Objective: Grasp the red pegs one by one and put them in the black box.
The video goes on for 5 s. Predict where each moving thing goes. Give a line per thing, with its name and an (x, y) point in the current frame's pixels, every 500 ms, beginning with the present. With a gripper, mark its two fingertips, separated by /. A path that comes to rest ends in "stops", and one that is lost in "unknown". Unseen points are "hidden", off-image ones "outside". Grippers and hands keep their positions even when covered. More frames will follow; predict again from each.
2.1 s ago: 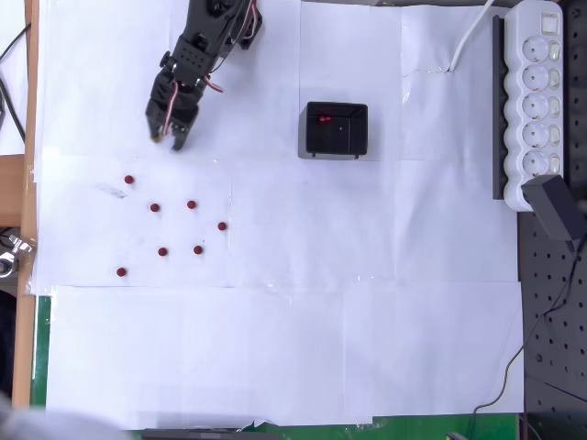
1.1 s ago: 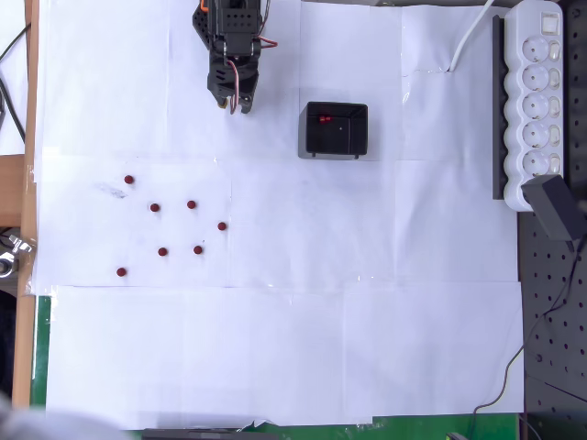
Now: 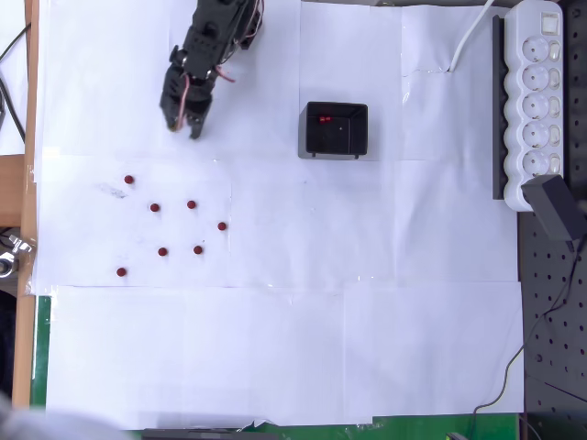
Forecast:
red peg: (128, 180) (128, 180) (128, 180) (129, 177) (131, 172) (151, 164) (240, 150) (328, 137) (323, 134) hidden (311, 137)
black robot gripper: (173, 128)/(194, 137) (144, 151)/(164, 163) (130, 165)/(150, 177) (123, 168)/(141, 180) (125, 166)/(140, 174) (145, 161)/(156, 167) (233, 148)/(245, 152) (321, 135)/(334, 137) (316, 132)/(335, 135) (272, 148)/(293, 152) (208, 164)/(230, 169)

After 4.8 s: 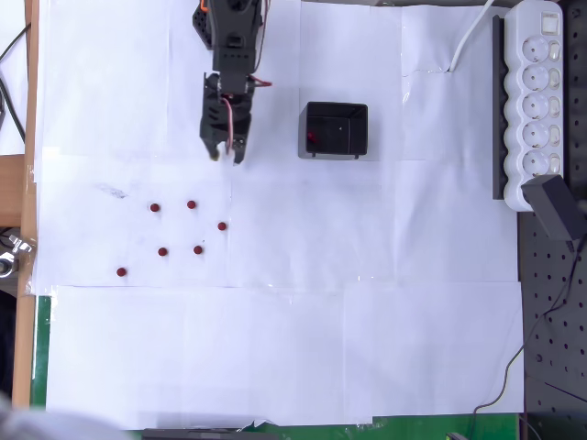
red peg: (311, 137) (311, 137) (311, 137) (311, 137) (311, 137) (311, 137) (311, 137) (311, 137) (311, 137) (327, 142) (339, 147)
red peg: (192, 204) (192, 204) (192, 204) (192, 204) (192, 204) (190, 203) hidden hidden hidden hidden (346, 140)
black robot gripper: (215, 157)/(237, 162) (199, 174)/(220, 180) (187, 184)/(208, 190) (183, 198)/(205, 203) (183, 202)/(204, 208) (183, 200)/(198, 204) (224, 180)/(238, 184) (275, 156)/(290, 160) (327, 132)/(341, 136) (283, 146)/(302, 150) (230, 159)/(252, 164)

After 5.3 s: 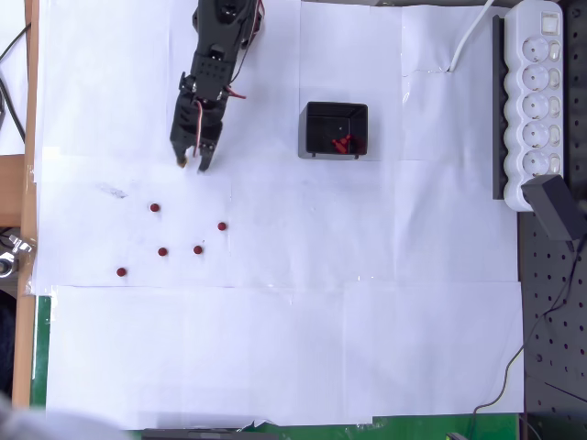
red peg: (154, 208) (154, 208) (154, 208) (154, 208) (154, 207) (163, 196) (247, 147) (333, 127) (331, 138) hidden hidden
black robot gripper: (182, 163)/(202, 170) (165, 182)/(184, 189) (150, 195)/(168, 203) (146, 203)/(163, 212) (146, 204)/(159, 211) (157, 193)/(170, 199) (240, 144)/(254, 148) (324, 125)/(338, 128) (319, 135)/(336, 138) (308, 136)/(329, 139) (271, 153)/(292, 156)

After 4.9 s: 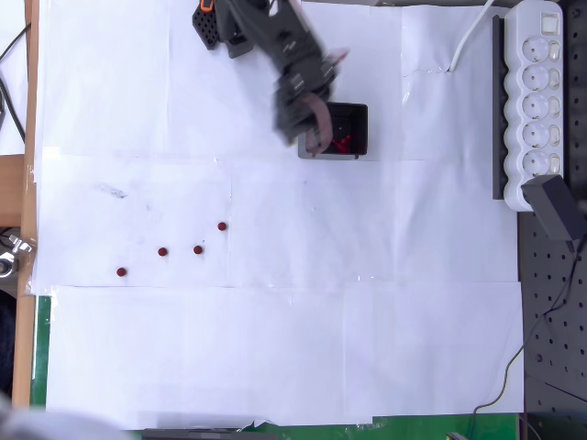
red peg: (222, 226) (222, 226) (222, 226) (222, 226) (222, 226) (222, 226) (222, 226) (222, 227) (223, 227) (261, 182) (304, 135)
black robot gripper: (290, 142)/(312, 145) (223, 180)/(242, 184) (216, 192)/(234, 194) (212, 206)/(232, 208) (210, 216)/(233, 218) (212, 219)/(236, 221) (212, 228)/(236, 229) (213, 229)/(235, 230) (216, 227)/(230, 227) (254, 181)/(268, 182) (297, 134)/(311, 135)

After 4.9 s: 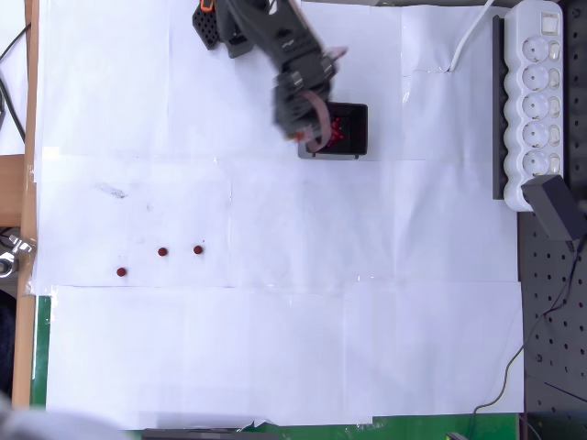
red peg: (299, 137) (330, 127) (329, 136) stops
red peg: (198, 250) (198, 250) (198, 250) (198, 250) (198, 250) (198, 250) (198, 250) (198, 250) (196, 250) (196, 242) (254, 184)
black robot gripper: (292, 136)/(305, 137) (321, 125)/(337, 126) (313, 137)/(334, 137) (287, 157)/(309, 158) (239, 188)/(261, 191) (191, 218)/(213, 224) (189, 236)/(211, 241) (187, 245)/(210, 249) (187, 247)/(205, 250) (189, 240)/(203, 242) (247, 181)/(261, 184)

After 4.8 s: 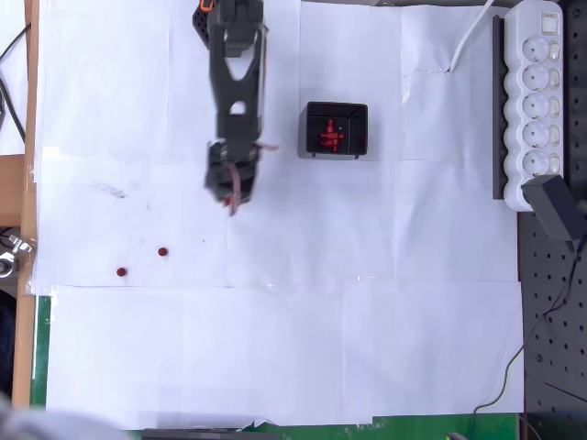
red peg: (227, 202) (293, 157) (332, 130) hidden (326, 127) stops
black robot gripper: (221, 199)/(235, 202) (286, 155)/(300, 157) (321, 130)/(338, 132) (314, 131)/(337, 136) (222, 188)/(244, 193) (173, 216)/(194, 222) (168, 229)/(189, 236) (162, 240)/(185, 247) (156, 246)/(179, 255) (154, 247)/(176, 256) (152, 249)/(175, 258)

